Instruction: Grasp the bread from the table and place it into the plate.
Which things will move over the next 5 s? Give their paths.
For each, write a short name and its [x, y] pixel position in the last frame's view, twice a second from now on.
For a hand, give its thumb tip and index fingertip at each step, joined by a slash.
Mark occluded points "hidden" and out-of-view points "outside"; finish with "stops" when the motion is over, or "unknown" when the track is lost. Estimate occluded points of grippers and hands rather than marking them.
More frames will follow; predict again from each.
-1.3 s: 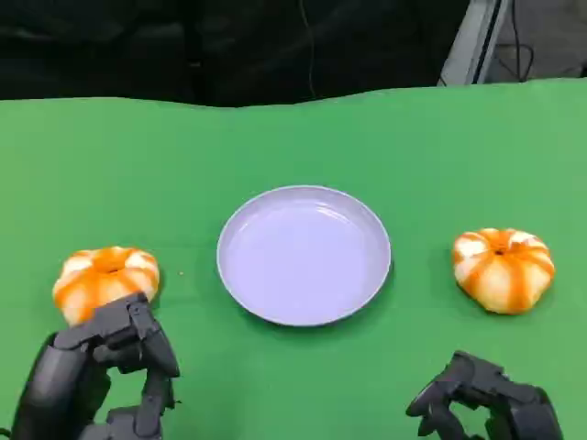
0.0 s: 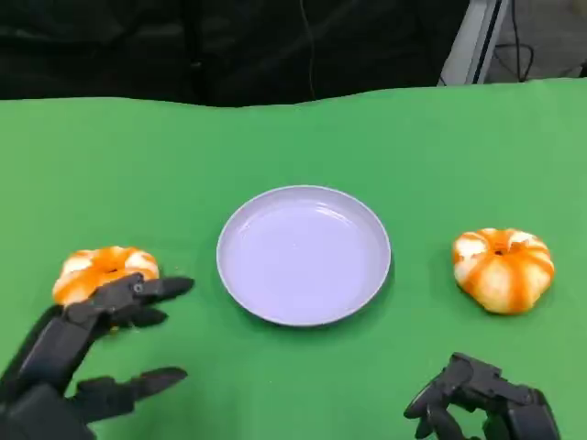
orange striped ring bread: [106, 289] [106, 289] [106, 289] [110, 290] [113, 291] [116, 292] [117, 292] [143, 259] [168, 225] [197, 199] [267, 201]
left robot hand: [185, 373]/[193, 282] [150, 349]/[161, 240] [124, 316]/[131, 223] [124, 314]/[135, 237] [125, 312]/[140, 249] [126, 310]/[142, 260] [126, 308]/[140, 269] [150, 278]/[159, 240] [173, 248]/[177, 212] [180, 240]/[193, 209] [242, 240]/[260, 210]

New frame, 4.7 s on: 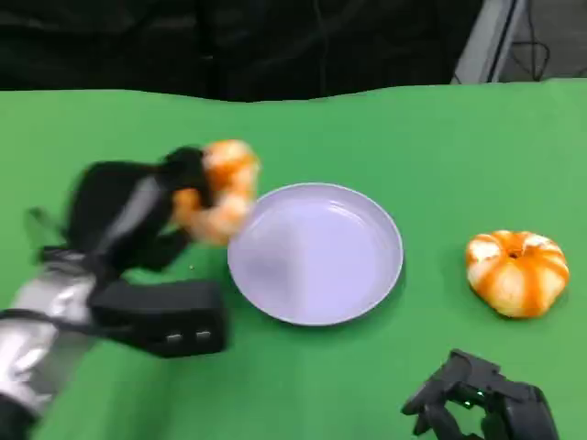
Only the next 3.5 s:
orange striped ring bread: [216, 192] [300, 206] [308, 226] [310, 265] [310, 274] stops
left robot hand: [191, 234]/[207, 205] [276, 245]/[295, 214] [282, 261]/[305, 231] [280, 280]/[302, 198] [288, 287]/[303, 180] [262, 289]/[275, 210] [185, 335]/[210, 319] [155, 360]/[179, 371]

